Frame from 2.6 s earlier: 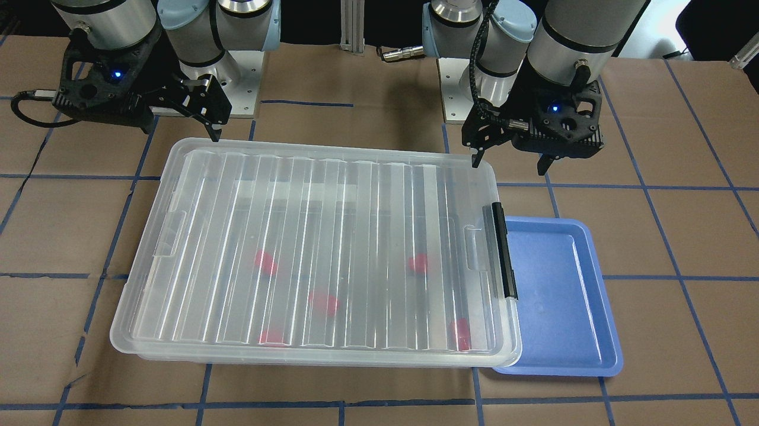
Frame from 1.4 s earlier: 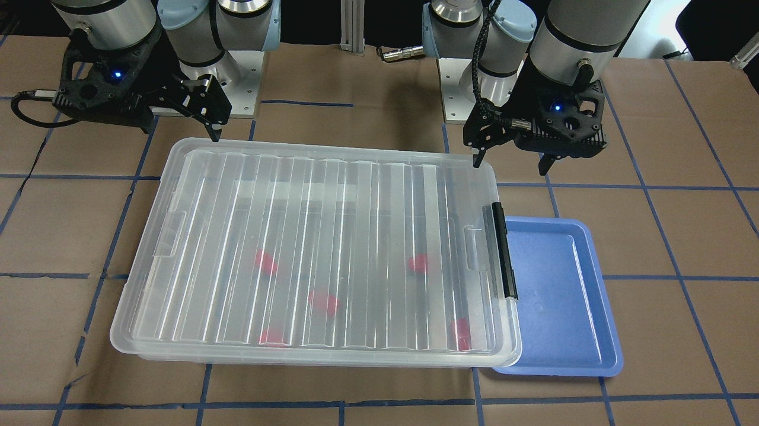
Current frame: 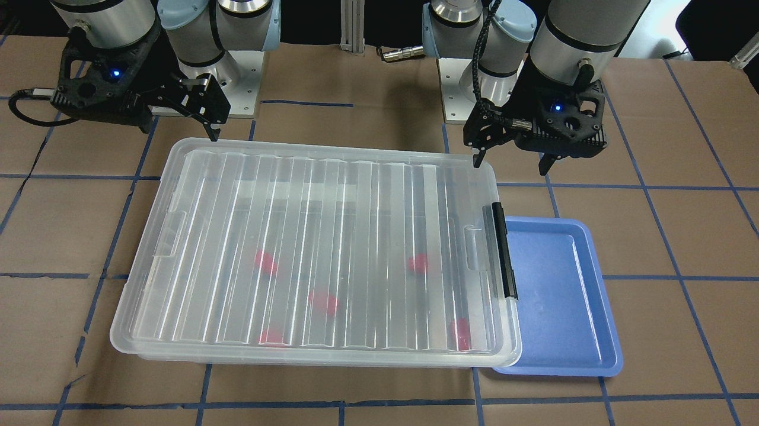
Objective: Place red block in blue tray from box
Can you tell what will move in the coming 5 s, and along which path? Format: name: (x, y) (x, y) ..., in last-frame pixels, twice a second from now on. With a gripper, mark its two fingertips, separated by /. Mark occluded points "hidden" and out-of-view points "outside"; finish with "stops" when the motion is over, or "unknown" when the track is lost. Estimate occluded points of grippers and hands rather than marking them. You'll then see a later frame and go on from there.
clear plastic box lid: (320, 248) (320, 248) (320, 248) (320, 248) (319, 248) (313, 248) (306, 247) (296, 246) (265, 246) (235, 246) (204, 245)
robot's left gripper: (538, 171)/(478, 164) (538, 171)/(478, 164) (538, 171)/(478, 164) (538, 171)/(478, 164) (538, 171)/(478, 164) (538, 170)/(478, 163) (538, 170)/(478, 163) (538, 170)/(478, 163) (537, 172)/(478, 164) (537, 180)/(478, 162) (523, 191)/(476, 156)
robot's right gripper: (214, 136)/(152, 129) (211, 138)/(150, 130) (172, 146)/(110, 138) (146, 166)/(88, 158) (160, 191)/(106, 187) (167, 208)/(115, 206) (163, 212)/(112, 211) (147, 211)/(96, 211) (119, 209)/(67, 210) (87, 207)/(34, 208) (58, 202)/(3, 202)

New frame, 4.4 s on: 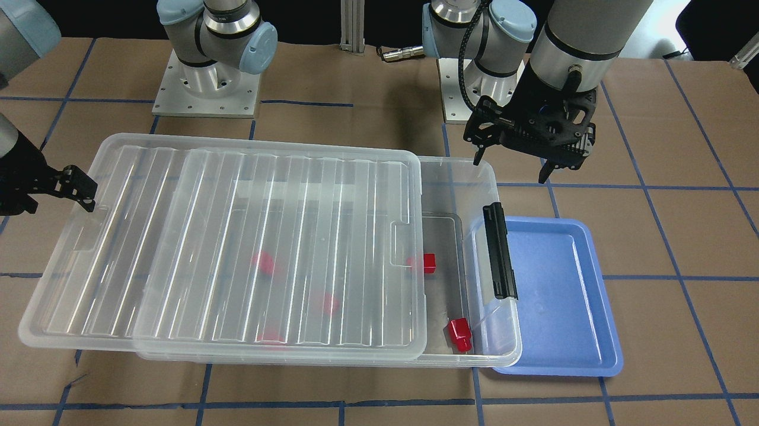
clear plastic box lid: (238, 246) (208, 245) (191, 244) (183, 244) (174, 243) stops
red block: (420, 263) (420, 263) (420, 263) (420, 263) (420, 263) (420, 263) (420, 263) (423, 253) (427, 242) (437, 230) (494, 218)
robot's left gripper: (537, 179)/(478, 162) (525, 189)/(476, 157) (492, 195)/(464, 152) (461, 220)/(452, 176) (445, 245)/(443, 206) (436, 265)/(434, 227) (431, 277)/(430, 243) (425, 278)/(425, 250) (427, 270)/(427, 256) (440, 238)/(438, 224) (490, 214)/(485, 199)
robot's right gripper: (91, 208)/(38, 209) (61, 203)/(6, 203) (39, 198)/outside (26, 198)/outside (17, 190)/outside (28, 165)/outside (65, 143)/(5, 132) (150, 149)/(89, 139) (213, 145)/(151, 136) stops

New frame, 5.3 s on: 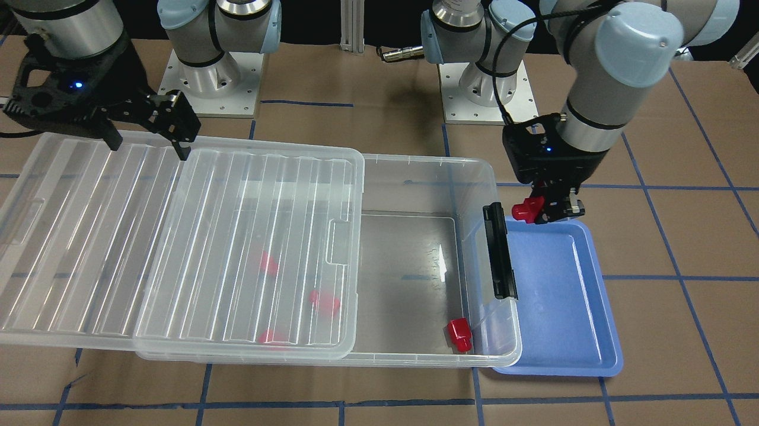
clear plastic box lid: (173, 243) (173, 243) (173, 243) (174, 243) (178, 244) (182, 245) (195, 246) (210, 248) (225, 250) (244, 249) (264, 248)
red block: (528, 211) (544, 246) (549, 268) (546, 280) stops
robot's left gripper: (534, 221)/(528, 205) (563, 255)/(557, 239) (553, 286)/(549, 269) (550, 289)/(546, 273) (548, 291)/(543, 273) (561, 290)/(548, 253) (573, 240)/(554, 200) (541, 198)/(511, 158) (520, 174)/(478, 140) (530, 173)/(475, 152) (539, 168)/(479, 160)
robot's right gripper: (184, 155)/(121, 145) (76, 174)/(14, 169) outside outside outside (9, 207)/outside (23, 211)/outside (33, 213)/outside (50, 217)/outside (78, 212)/(27, 206) (98, 209)/(49, 204)

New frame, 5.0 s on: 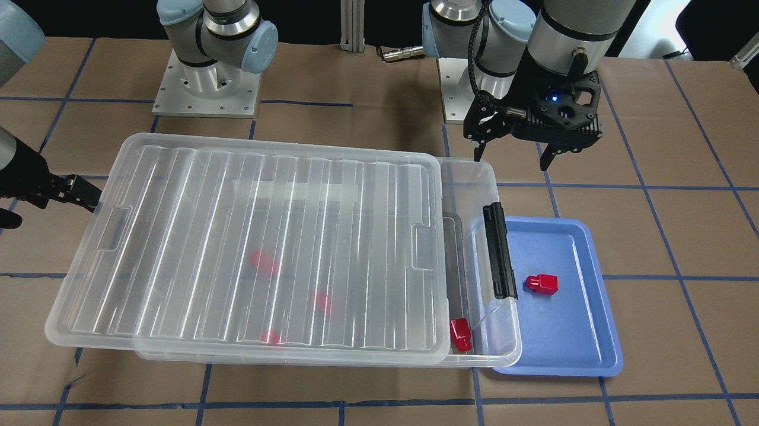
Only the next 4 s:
clear plastic box lid: (262, 248) (281, 248) (300, 248) (315, 248) stops
robot's right gripper: (96, 208)/(47, 203) (113, 210)/(63, 207) (129, 211)/(80, 210) (151, 212)/(102, 212) (146, 213)/(95, 214) (125, 206)/(66, 204) (180, 170)/(117, 164) (217, 158)/(156, 150) (216, 151)/(155, 143)

